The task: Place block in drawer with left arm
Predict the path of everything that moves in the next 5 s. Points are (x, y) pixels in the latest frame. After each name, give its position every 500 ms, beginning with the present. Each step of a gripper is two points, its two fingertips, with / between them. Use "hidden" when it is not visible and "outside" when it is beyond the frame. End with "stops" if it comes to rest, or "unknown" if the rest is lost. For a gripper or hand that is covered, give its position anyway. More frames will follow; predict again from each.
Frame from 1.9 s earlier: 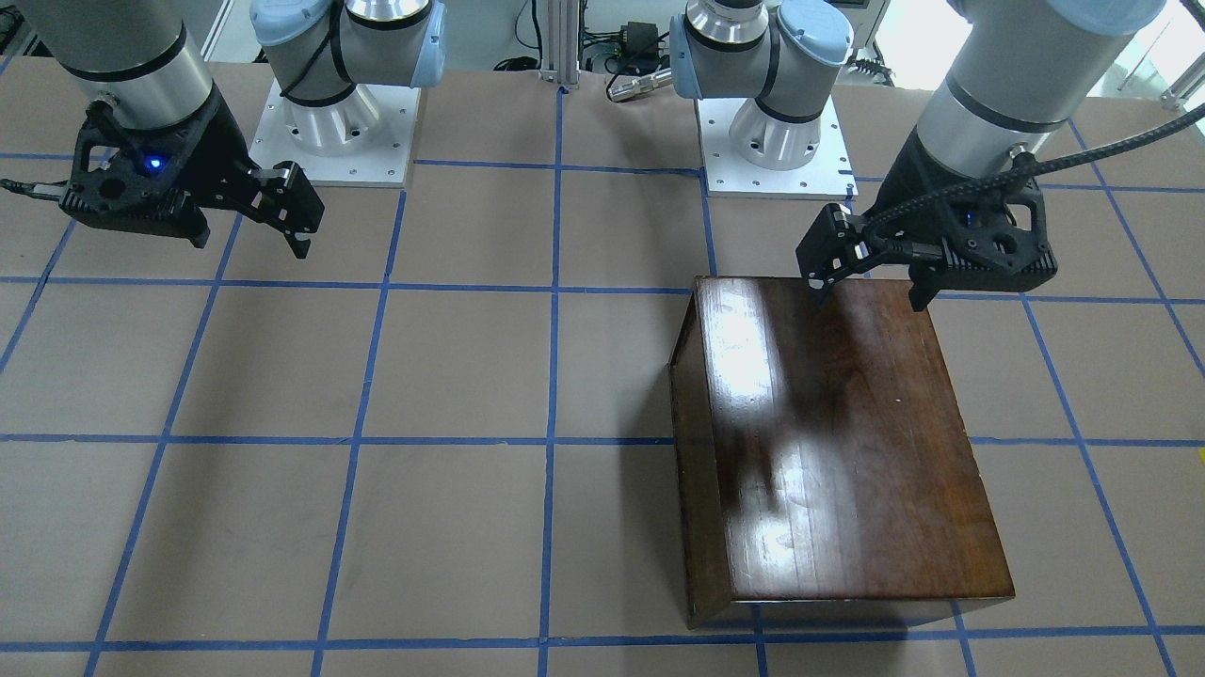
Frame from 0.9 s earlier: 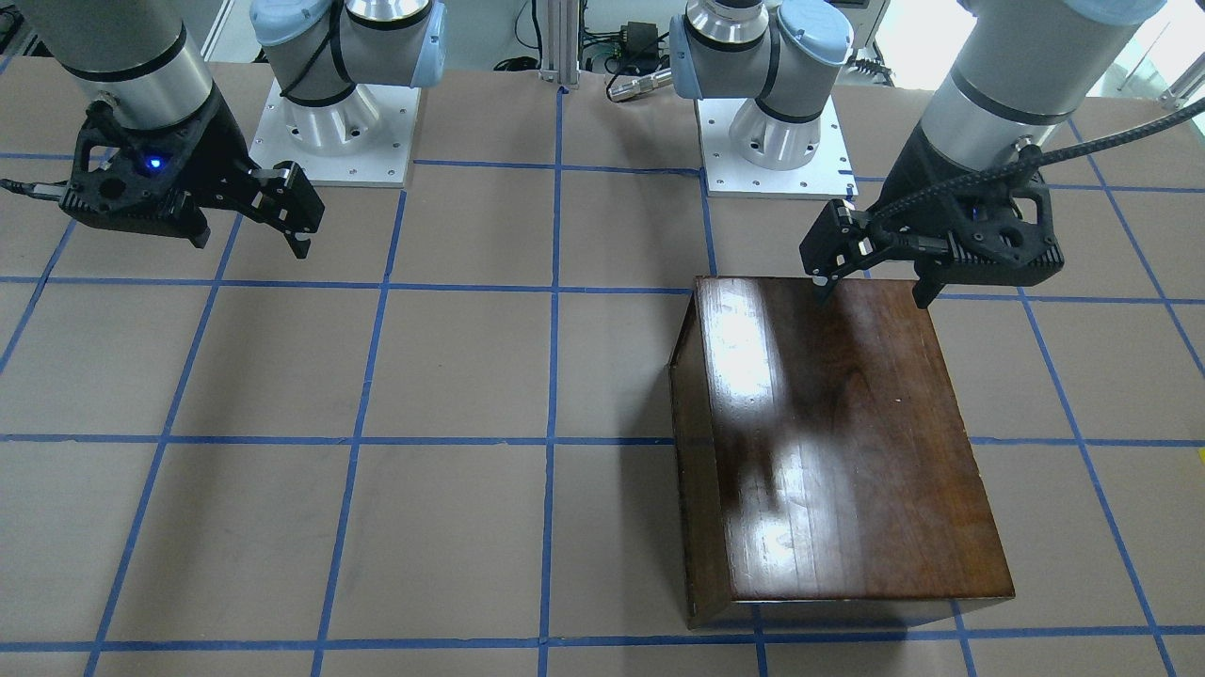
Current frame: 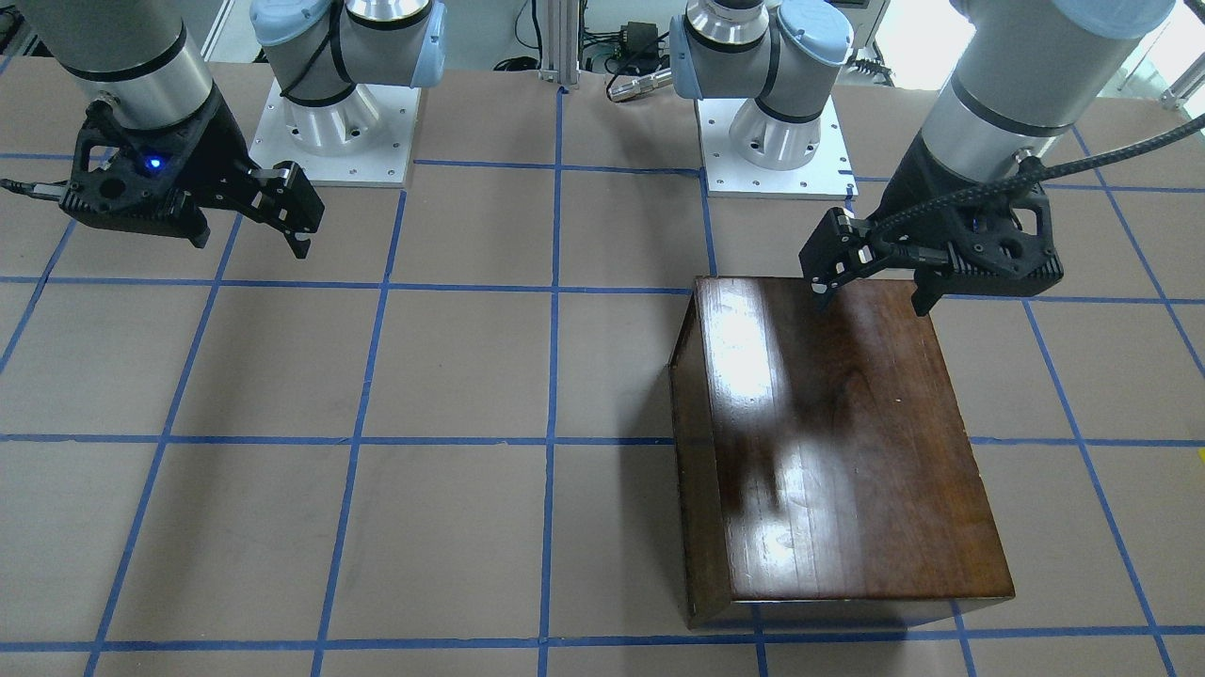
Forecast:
robot's left gripper: (911, 311)/(818, 308) (955, 350)/(864, 345) (1024, 391)/(939, 384) (1066, 406)/(988, 397) (1090, 422)/(1022, 411) (1076, 444)/(1016, 428) (1042, 459)/(990, 443) (1015, 463)/(969, 449) (1000, 459)/(955, 445) (994, 457)/(949, 444) (1008, 453)/(960, 441)

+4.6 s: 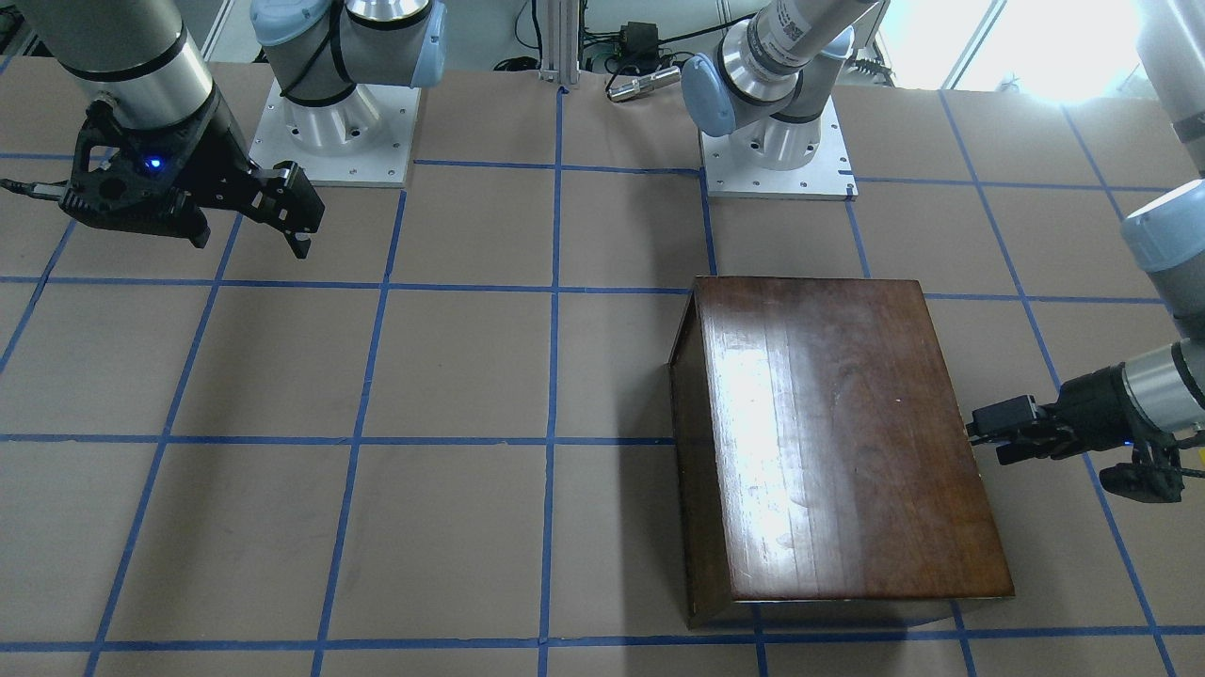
wooden drawer: hidden hidden hidden (884, 440) (893, 440) (902, 440) (907, 439) (912, 438) (920, 439) (928, 440) (933, 440)
robot's left gripper: (996, 456)/(950, 443) (1011, 454)/(962, 441) (1028, 450)/(978, 438) (1038, 448)/(987, 437) (1056, 446)/(1006, 436) (1058, 446)/(1009, 436) (1060, 446)/(1010, 436) (1067, 445)/(1015, 434) (1075, 444)/(1022, 433) (1085, 440)/(1032, 430) (1093, 439)/(1038, 430)

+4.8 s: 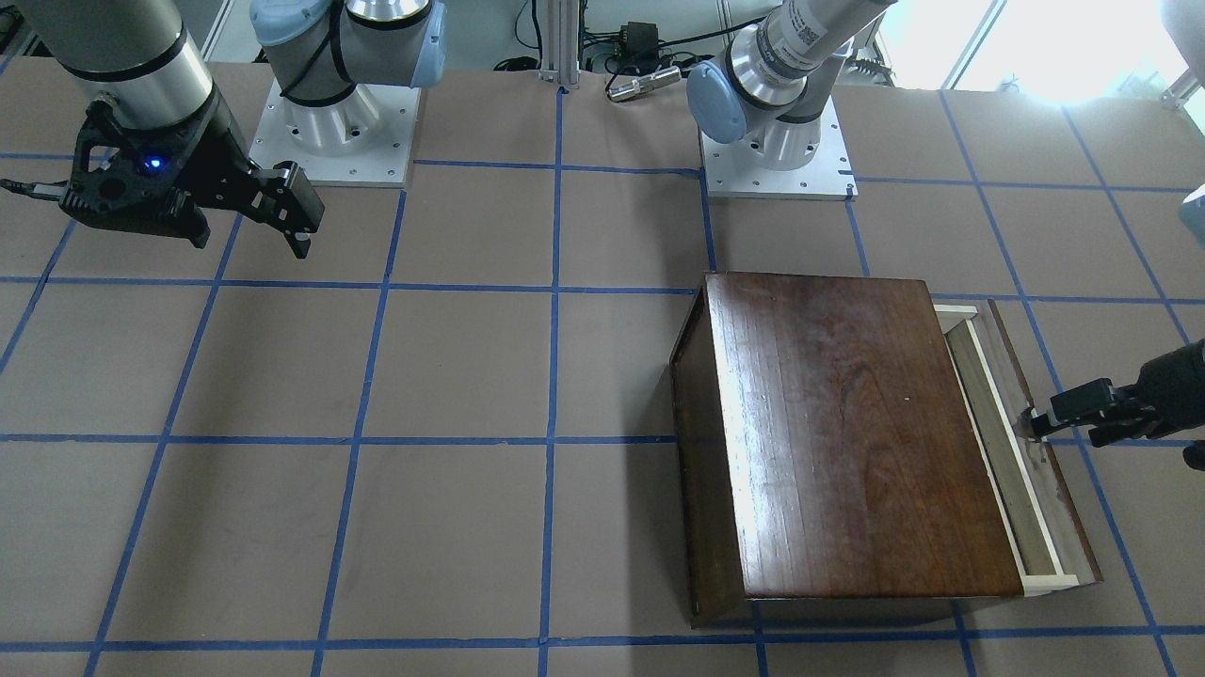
robot's left gripper: (1089, 439)/(1035, 429) (1100, 439)/(1044, 430) (1109, 436)/(1051, 428) (1120, 438)/(1060, 430) (1167, 444)/(1103, 438) outside/(1155, 446) outside/(1188, 445) outside outside outside outside

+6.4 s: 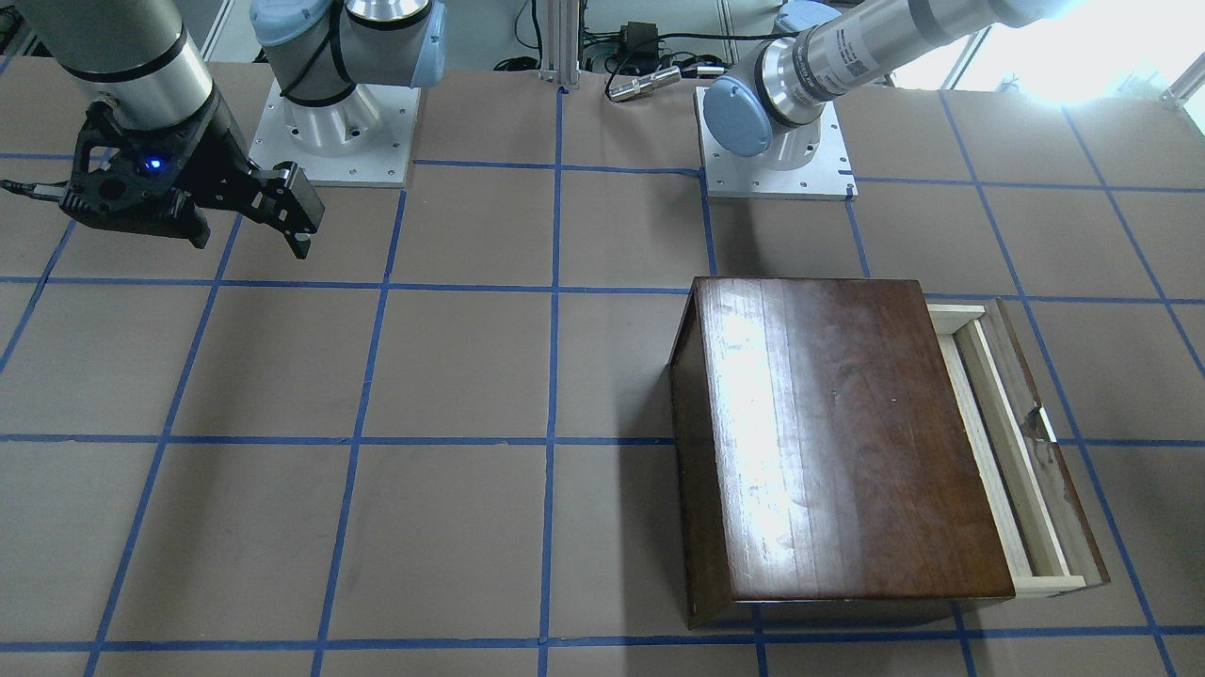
yellow block: hidden hidden hidden (1113, 372) (1061, 385) (1010, 398) (987, 409) (968, 408) stops
robot's left gripper: outside outside outside/(1186, 372) (1131, 379)/(1084, 376) (1059, 385)/(1012, 386) (1025, 404)/(980, 406) (1010, 420)/(966, 423) (1034, 416)/(960, 420) (1057, 381)/(977, 385) (1072, 297)/(985, 299) (1070, 247)/(980, 251)

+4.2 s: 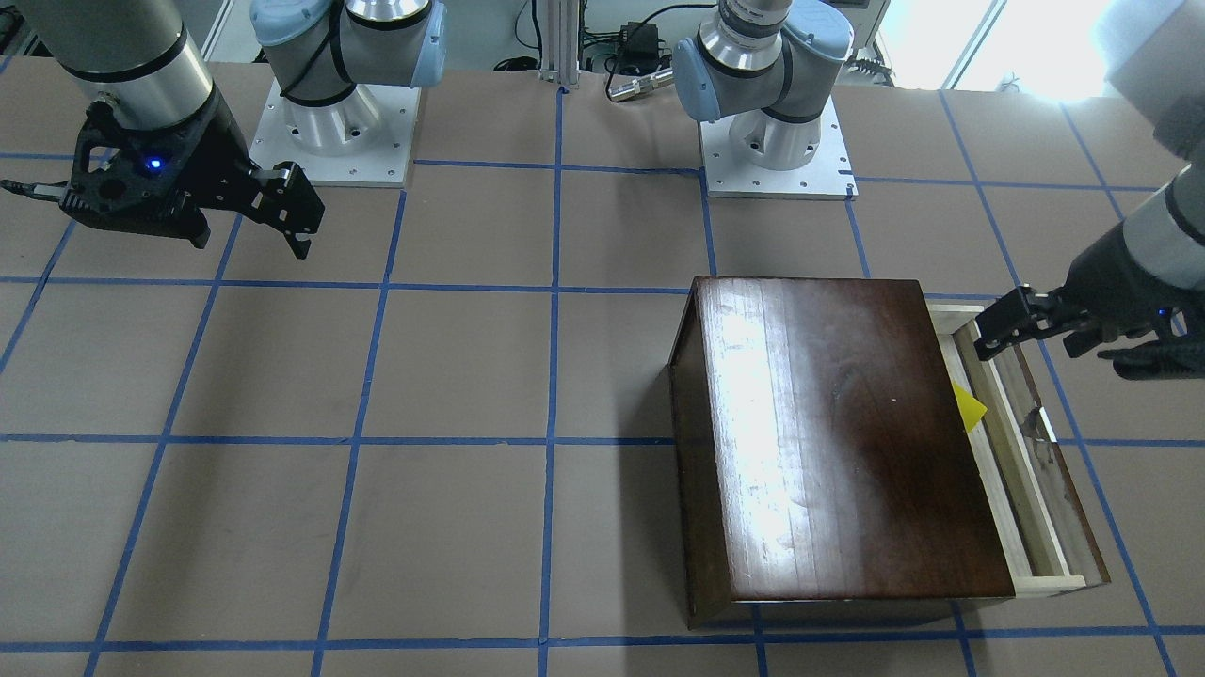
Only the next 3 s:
robot's left gripper: (1063, 350)/(981, 353) (1074, 269)/(985, 272) (1054, 247)/(965, 251) (972, 253)/(880, 258) (891, 261)/(801, 269) stops

